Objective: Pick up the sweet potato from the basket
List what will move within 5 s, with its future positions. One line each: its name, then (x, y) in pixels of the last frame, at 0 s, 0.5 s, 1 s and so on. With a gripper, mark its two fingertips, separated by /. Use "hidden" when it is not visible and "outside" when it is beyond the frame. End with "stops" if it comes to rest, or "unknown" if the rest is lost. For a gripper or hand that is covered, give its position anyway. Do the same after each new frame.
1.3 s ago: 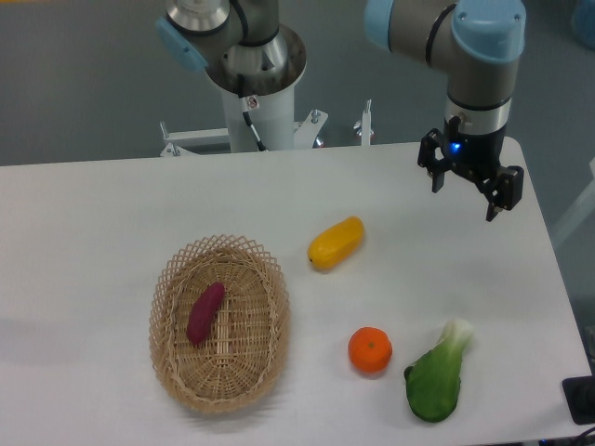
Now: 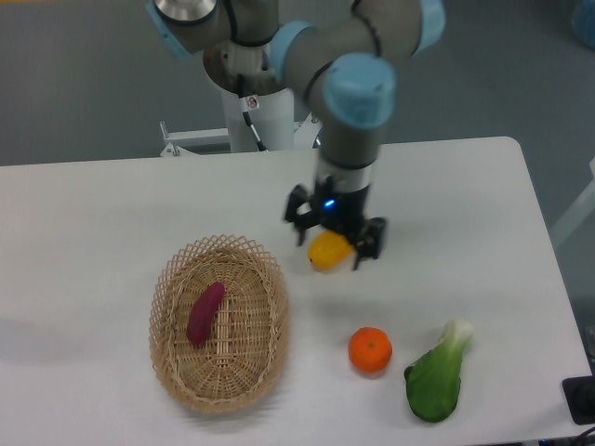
purple sweet potato: (205, 313) (205, 313) (205, 313) (205, 313) (205, 313) (206, 314) (208, 322) (270, 323) (382, 284) (437, 254) (474, 231)
gripper: (355, 262)/(303, 241) (258, 311)/(205, 297) (230, 320)/(183, 304) (226, 323)/(180, 306) (228, 323)/(184, 307) (219, 322)/(192, 312) (214, 327)/(196, 319) (278, 327)/(259, 319) (390, 290)/(369, 283) (466, 247)/(446, 239) (484, 237)/(464, 228)

